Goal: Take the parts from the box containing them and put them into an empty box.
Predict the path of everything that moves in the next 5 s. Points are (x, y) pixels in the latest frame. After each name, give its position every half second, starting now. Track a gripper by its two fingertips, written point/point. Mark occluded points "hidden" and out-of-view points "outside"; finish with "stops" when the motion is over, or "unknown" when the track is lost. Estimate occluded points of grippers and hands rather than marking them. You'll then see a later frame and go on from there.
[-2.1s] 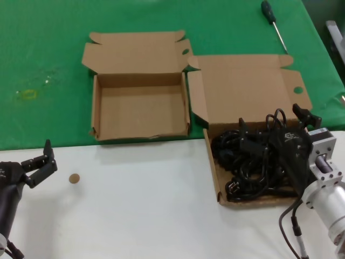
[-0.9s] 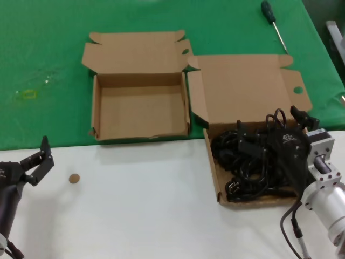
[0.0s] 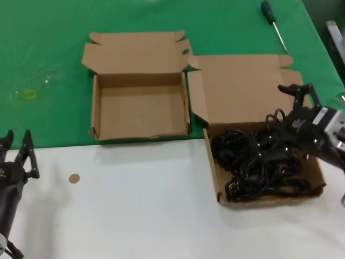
black bundled power cord: (261, 154) (261, 154) (261, 154) (261, 154) (259, 151) (255, 146) (252, 143) (254, 138) (246, 119) (202, 102) (151, 101)
robot's left gripper: (10, 136)/(31, 134) (17, 134)/(24, 134) stops
robot's right gripper: (248, 136)/(281, 89) (267, 155)/(268, 97) (288, 166)/(269, 116) (279, 166)/(257, 124) (274, 156)/(255, 122) (270, 147)/(258, 125) (262, 146)/(258, 138) (264, 140)/(261, 133) (267, 113)/(265, 105) (211, 101)/(210, 93) (155, 100)/(154, 92)

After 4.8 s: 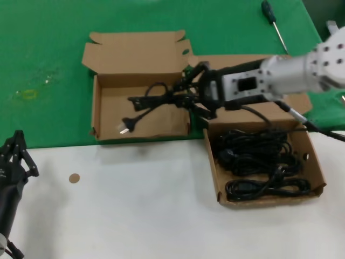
black bundled power cord: (161, 101) (135, 101) (141, 99) (145, 101) (146, 107) (148, 108) stops
robot's left gripper: (18, 134)/(23, 134) (18, 134)/(23, 134) (18, 134)/(23, 134) (18, 134)/(23, 134) (18, 134)/(23, 134) (18, 134)/(23, 134) (17, 134)/(25, 134) (8, 136)/(33, 135) outside/(42, 137) outside/(48, 140) outside/(49, 141)
robot's right gripper: (172, 101)/(171, 93) (145, 100)/(143, 93) (151, 97)/(149, 90) (154, 99)/(152, 91) (155, 102)/(152, 87) (163, 110)/(156, 76) (166, 116)/(158, 70) (162, 120)/(169, 70) (169, 120)/(192, 74) (187, 120)/(224, 83) (216, 121)/(262, 96)

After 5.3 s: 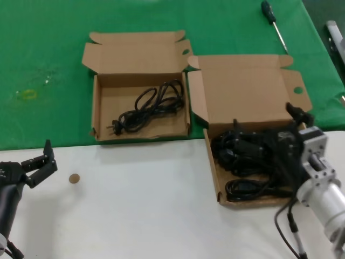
robot's right gripper: (237, 122)/(287, 107) (242, 123)/(294, 109) stops

